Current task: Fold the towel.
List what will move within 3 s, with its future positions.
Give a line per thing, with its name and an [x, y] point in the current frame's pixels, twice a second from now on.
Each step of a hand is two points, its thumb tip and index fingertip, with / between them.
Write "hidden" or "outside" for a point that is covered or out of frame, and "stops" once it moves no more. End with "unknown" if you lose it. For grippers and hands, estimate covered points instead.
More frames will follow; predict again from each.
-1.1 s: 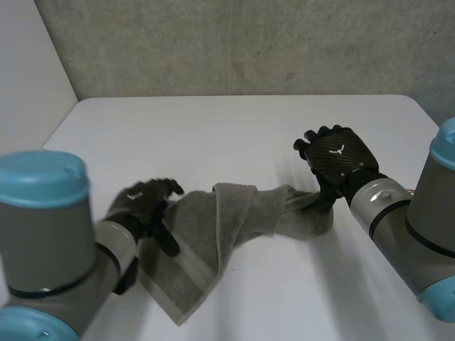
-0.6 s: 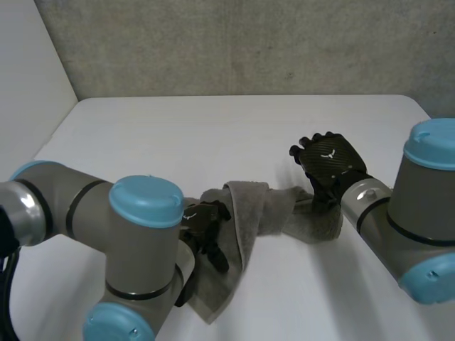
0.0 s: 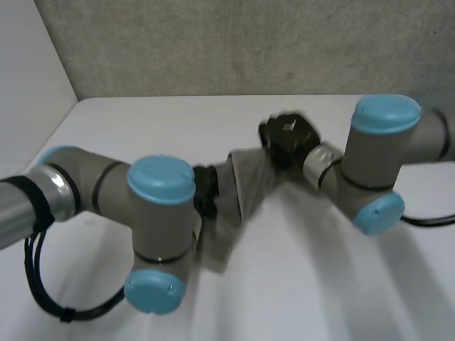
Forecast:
gray terry towel: [238, 200] [225, 216] [219, 225] [222, 225] [212, 216] [206, 171] [207, 107]
left robot hand: [212, 215]/[215, 192] [176, 212]/[181, 170] [162, 219]/[170, 160] [180, 214]/[186, 172] [169, 164]/[176, 138] [142, 108]/[152, 79] [115, 63]/[128, 25]
right robot hand: [278, 169]/[264, 143] [286, 213]/[262, 171] [298, 236]/[272, 184] [304, 234]/[282, 183] [301, 195]/[280, 146] [296, 124]/[282, 84] [289, 50]/[286, 23]

